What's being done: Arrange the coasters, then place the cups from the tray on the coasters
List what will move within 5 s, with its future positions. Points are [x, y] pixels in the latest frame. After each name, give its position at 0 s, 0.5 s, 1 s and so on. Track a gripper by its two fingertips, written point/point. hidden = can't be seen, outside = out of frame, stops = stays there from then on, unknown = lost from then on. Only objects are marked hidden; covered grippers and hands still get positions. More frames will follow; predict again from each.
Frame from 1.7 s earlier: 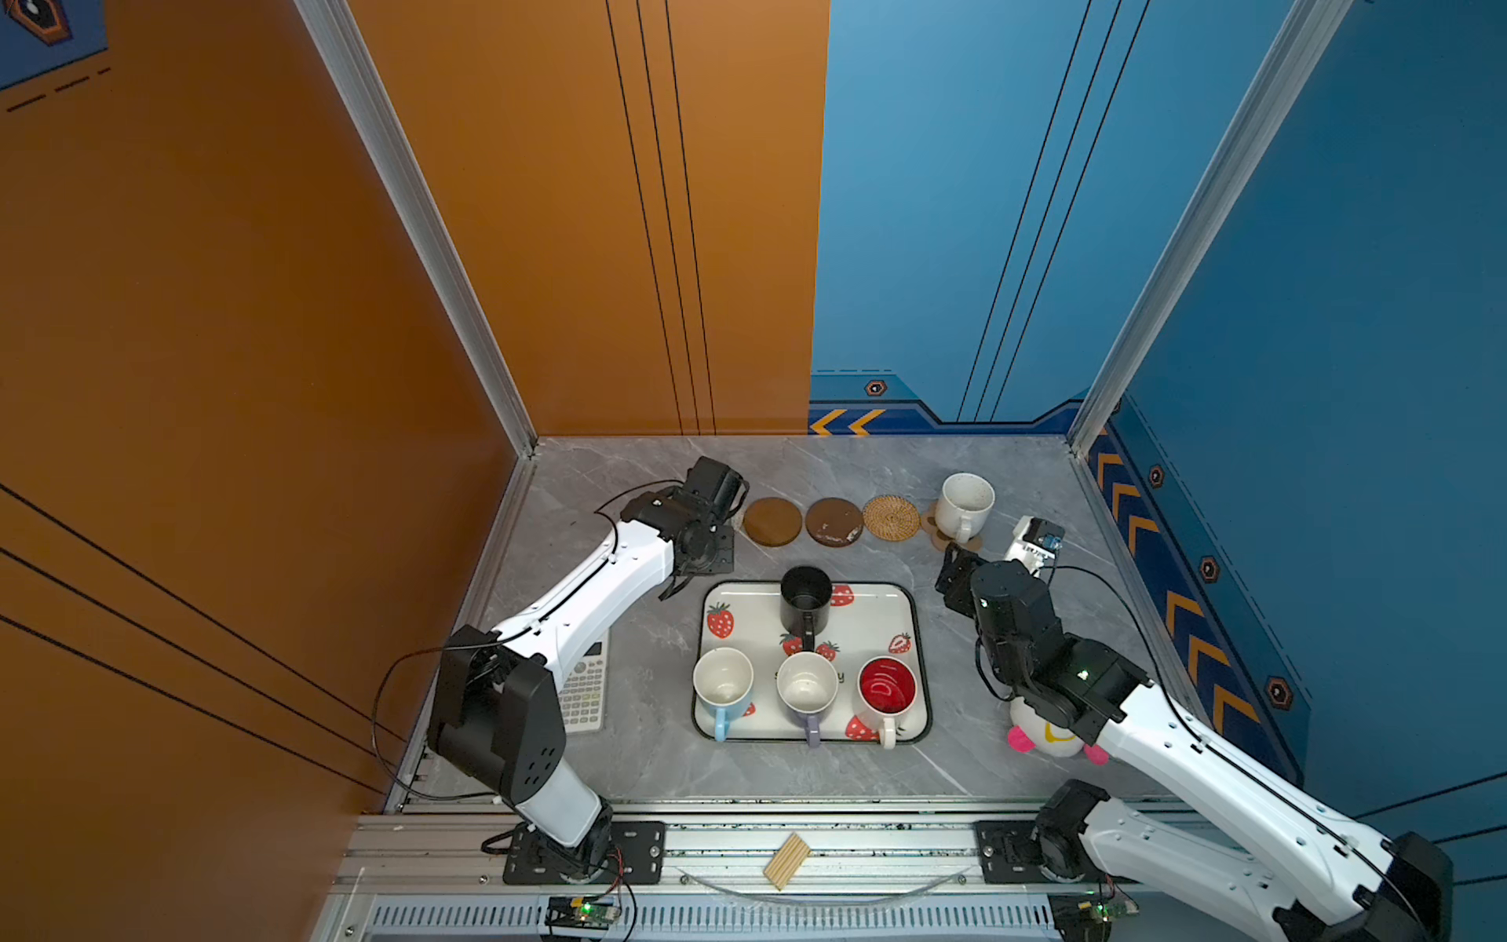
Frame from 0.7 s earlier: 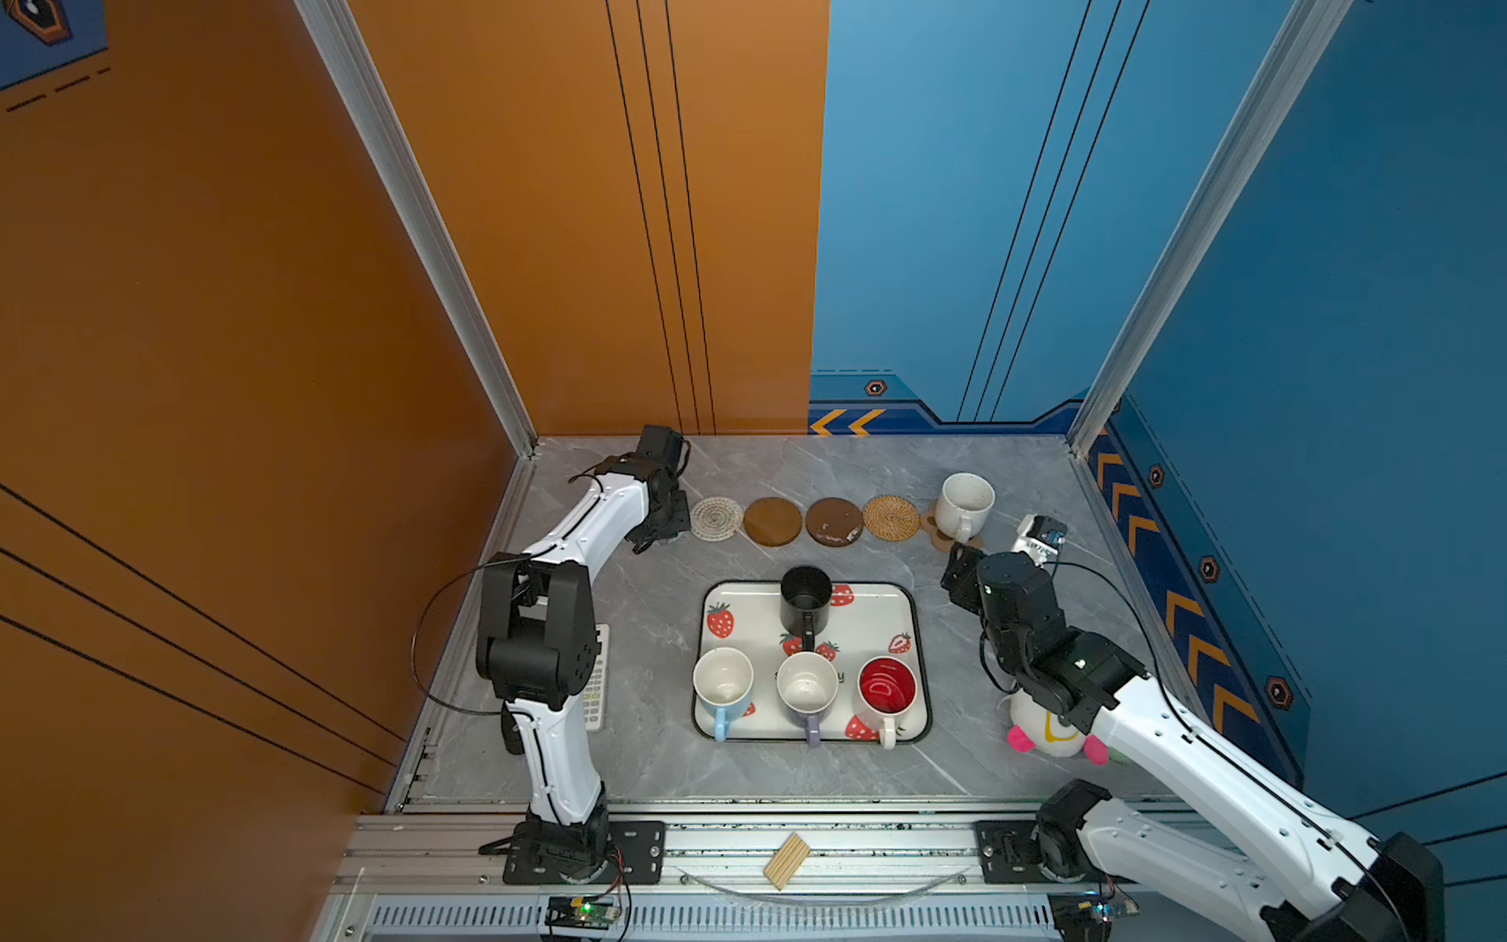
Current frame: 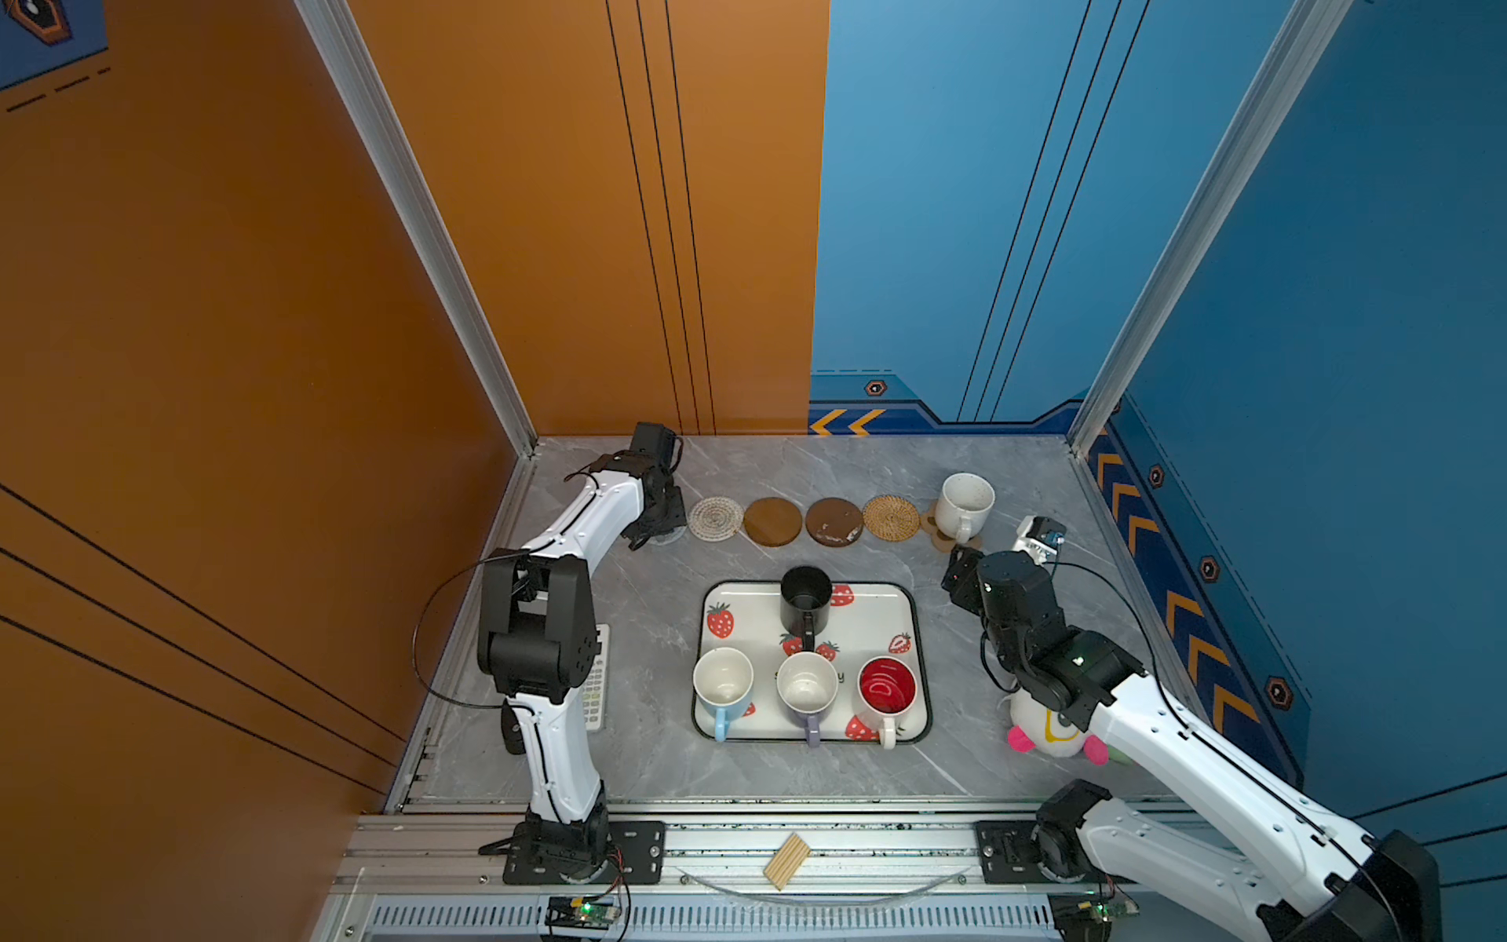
robot's left gripper: [655, 527]/[662, 525] [656, 528]/[663, 527] [656, 527]/[663, 526] [654, 529]/[661, 527] [656, 530]/[662, 529] [653, 527]/[666, 524] [646, 524]/[668, 519] [678, 507]/[706, 504] [716, 535]/[746, 534] [708, 539]/[750, 539] [694, 537]/[743, 538]
robot's right gripper: [958, 550]/[1001, 572] [958, 551]/[1001, 572] [958, 551]/[1001, 572] [958, 551]/[1001, 573] [956, 552]/[999, 573] [956, 552]/[999, 573] [955, 552]/[998, 573] [944, 554]/[987, 573] [886, 554]/[932, 565] [848, 581]/[897, 583] [821, 615]/[870, 612]

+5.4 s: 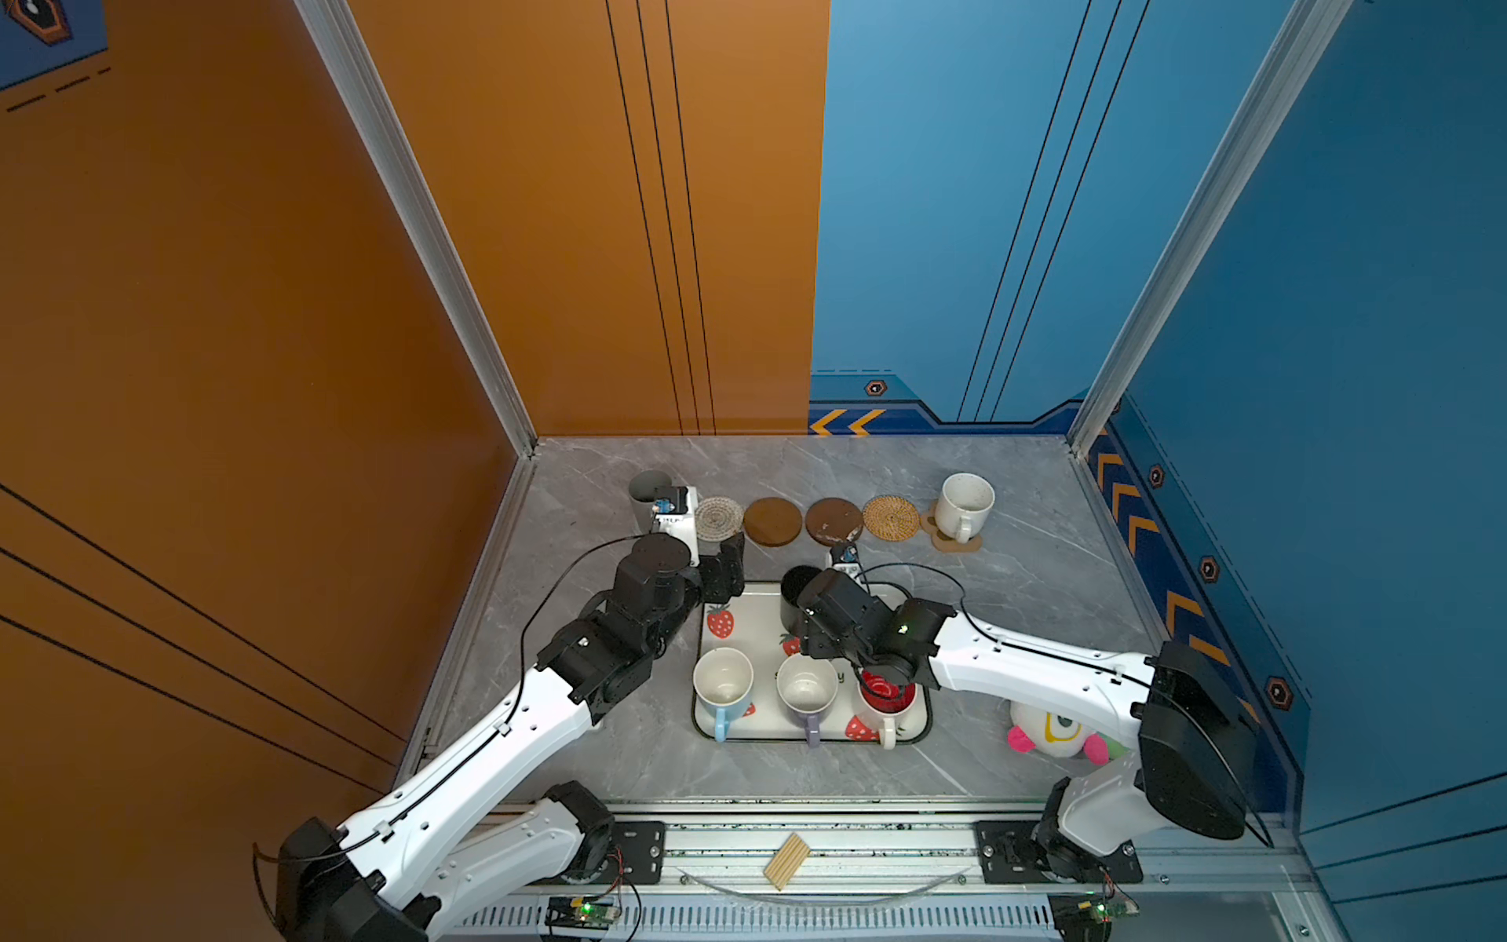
black mug: [805, 601] [805, 601] [805, 601] [805, 601] hidden hidden [809, 579] [837, 544] [867, 518] [890, 498] [890, 502]
robot's right gripper: [803, 622]/[847, 619] [795, 625]/[831, 623] [797, 624]/[823, 622] [802, 626]/[814, 625] [804, 626]/[812, 626] [807, 625]/[815, 624] [810, 613]/[818, 612] [843, 575]/[851, 575] [885, 531]/[893, 531] [891, 517]/[899, 517] [892, 520]/[899, 521]

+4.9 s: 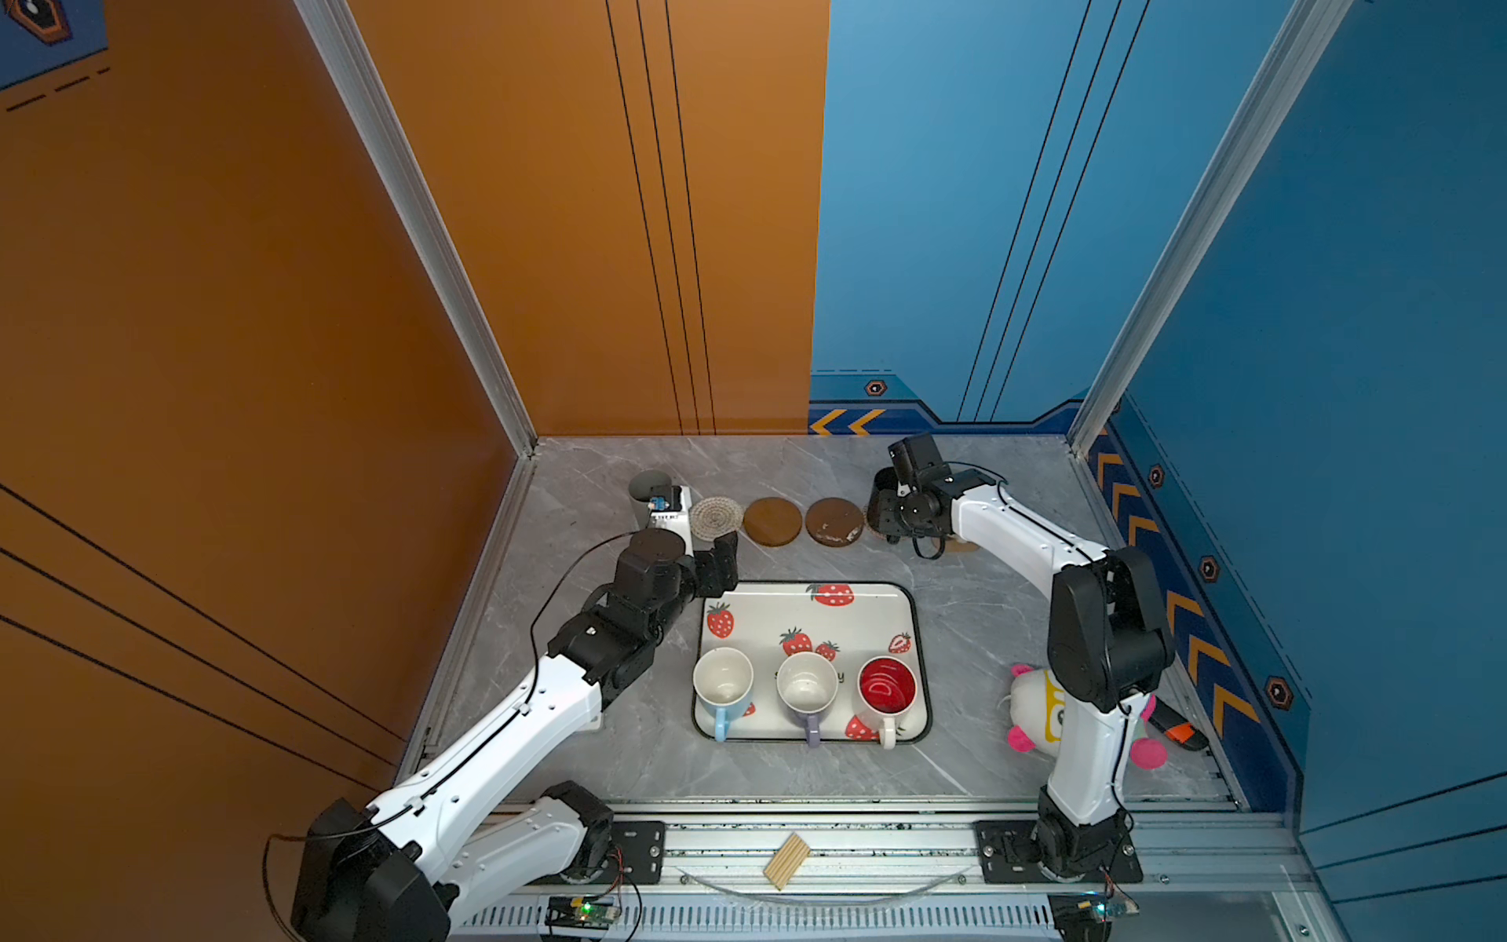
robot's right gripper: [891, 519]/[899, 519] [893, 518]/[900, 519] [895, 517]/[902, 517] [893, 520]/[900, 521] [893, 519]/[900, 519] [896, 518]/[903, 518] [896, 518]/[903, 519] [894, 517]/[905, 518] [882, 508]/[918, 512] [872, 489]/[916, 494] [822, 536]/[865, 538]

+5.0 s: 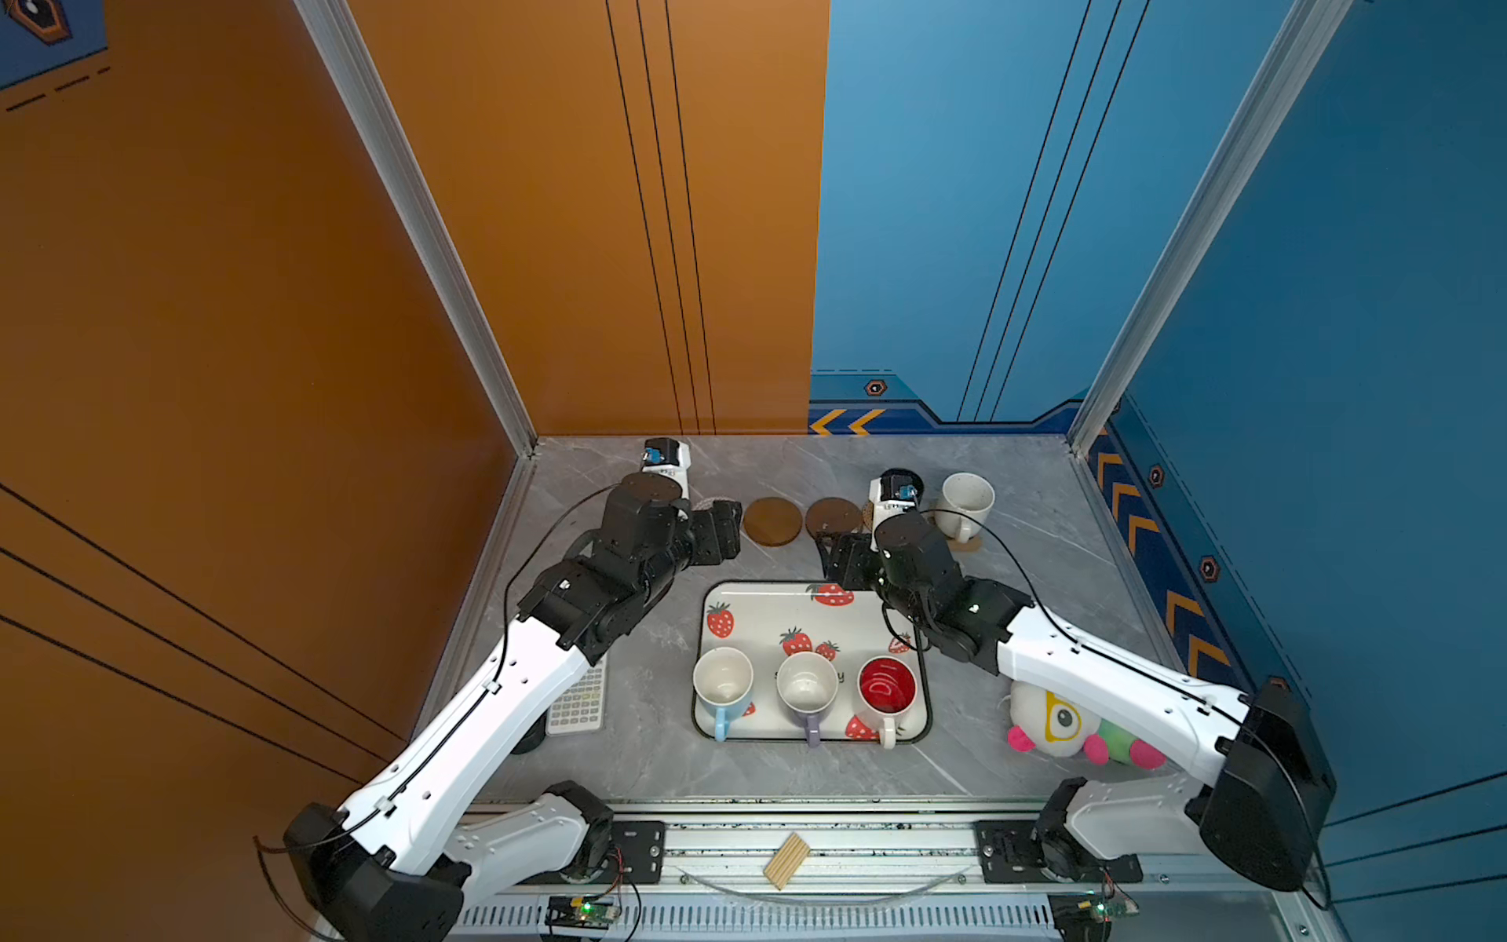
robot's left gripper: [691, 513]/[741, 510] [725, 554]/[768, 568] [708, 665]/[738, 680] [684, 712]/[727, 730] [688, 711]/[738, 728] [685, 714]/[732, 727] [702, 714]/[731, 721] [711, 718]/[729, 723] [716, 717]/[724, 719] [711, 704]/[719, 705] [699, 648]/[706, 648]

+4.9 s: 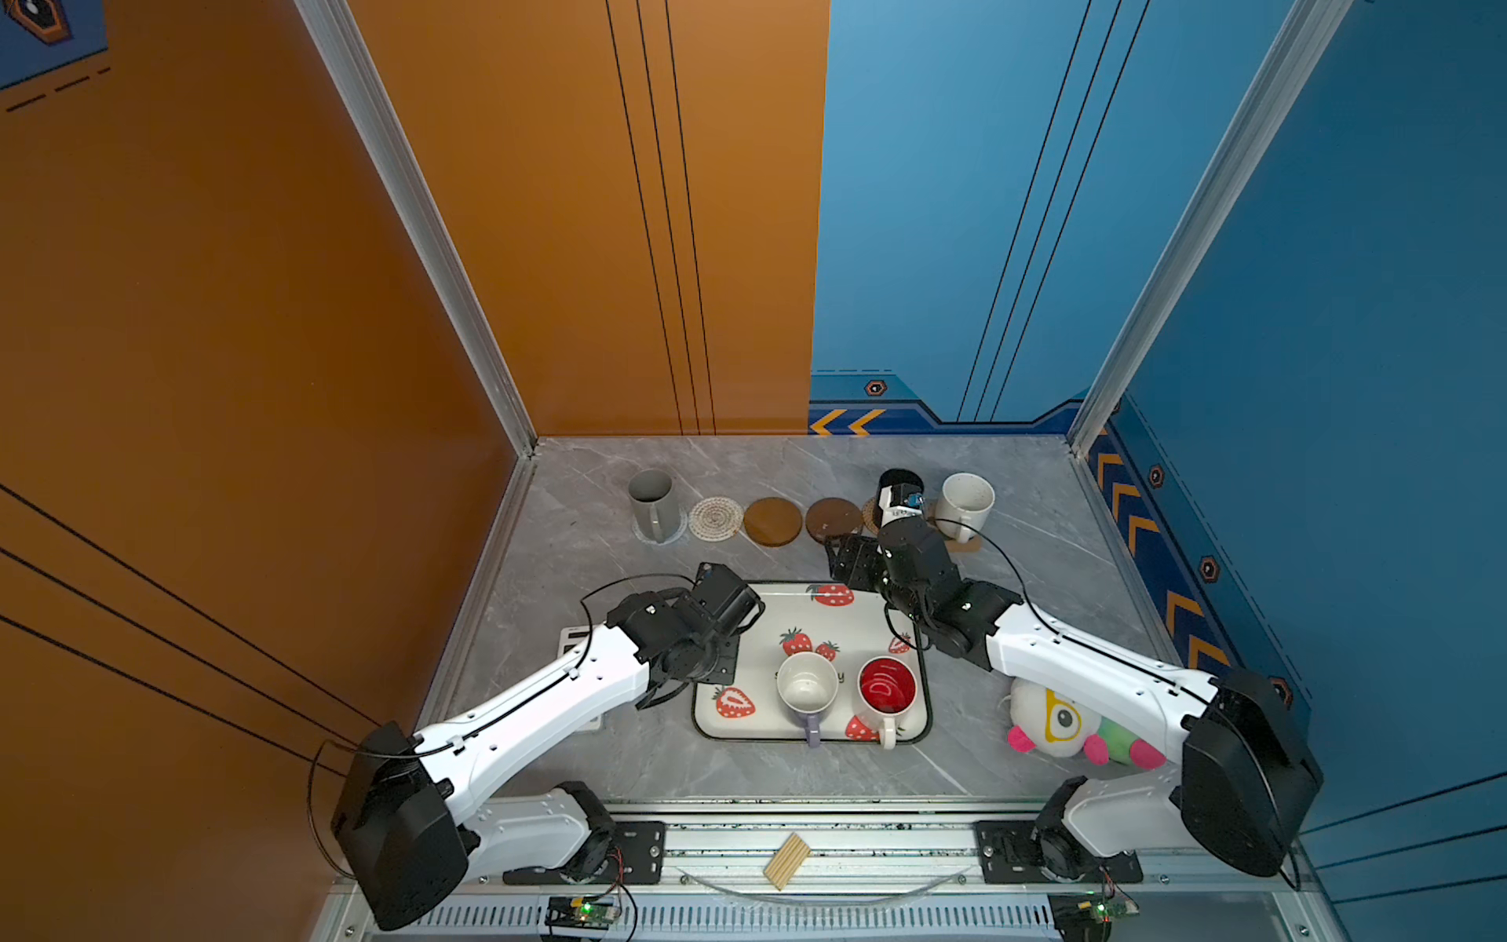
robot's left gripper: [704, 658]/[712, 660] [696, 595]/[704, 595] [695, 554]/[703, 554] [705, 533]/[712, 533] [708, 527]/[715, 527] stops
robot's right gripper: [829, 540]/[872, 547] [844, 533]/[886, 542] [863, 542]/[903, 553] stops

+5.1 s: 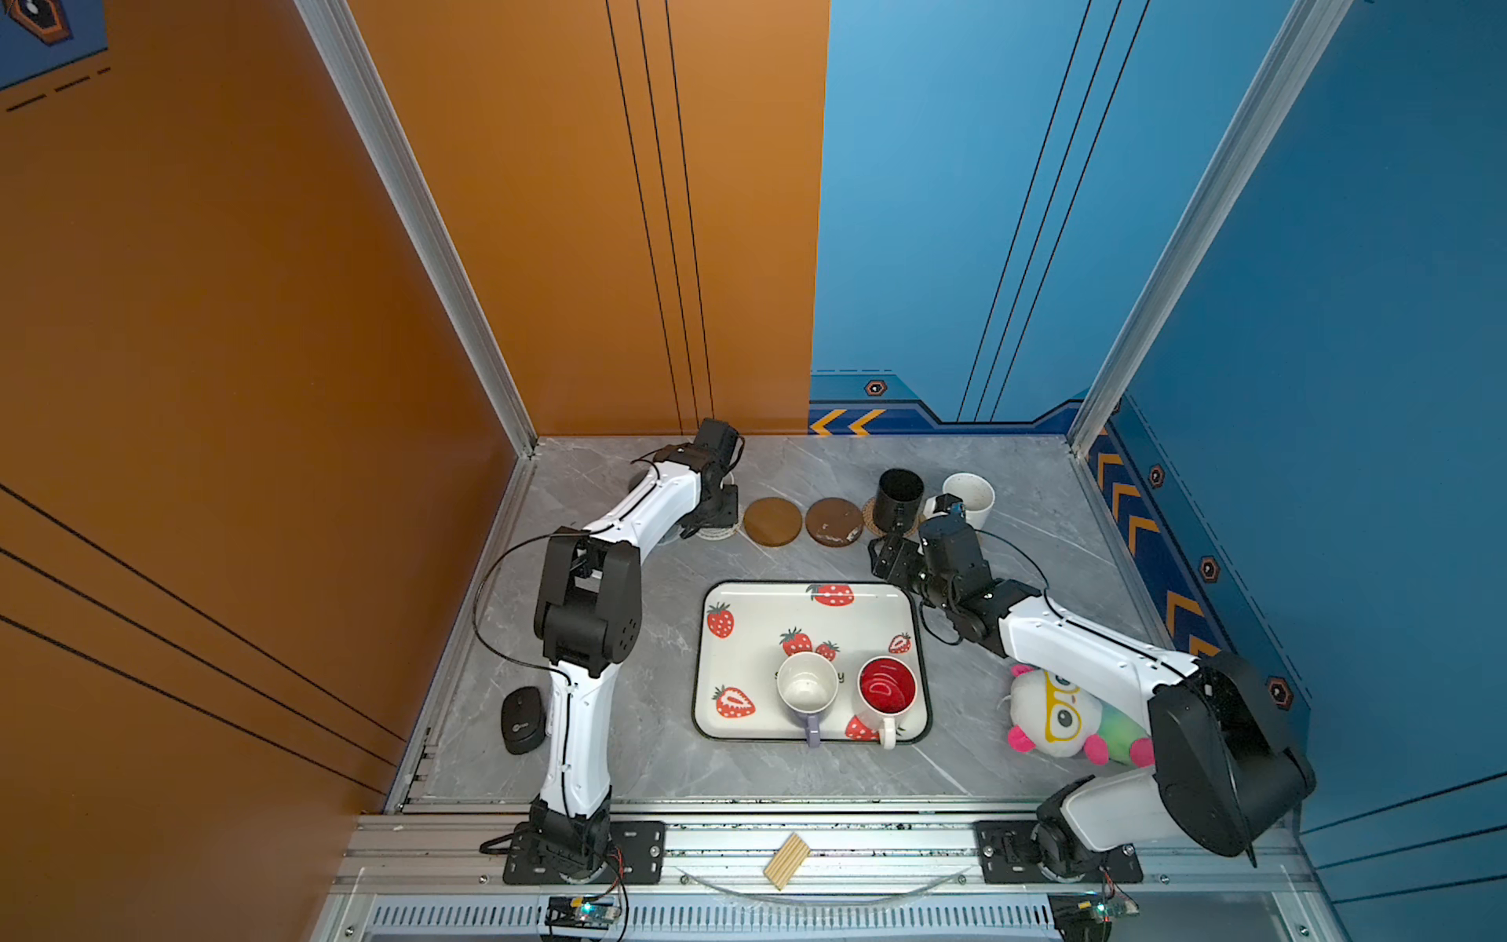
robot's left gripper: [701, 520]/[723, 519] [696, 512]/[722, 512] [707, 502]/[749, 505] [684, 528]/[733, 531] [685, 532]/[733, 532] [695, 537]/[742, 538] [705, 540]/[751, 543] [708, 541]/[755, 544] [712, 542]/[758, 545] stops
robot's right gripper: [873, 546]/[912, 560] [873, 546]/[912, 560] [869, 540]/[911, 551] [866, 561]/[914, 563] [870, 641]/[917, 634] [885, 713]/[931, 708] [890, 729]/[936, 727] [872, 731]/[913, 731] [872, 733]/[901, 733] stops

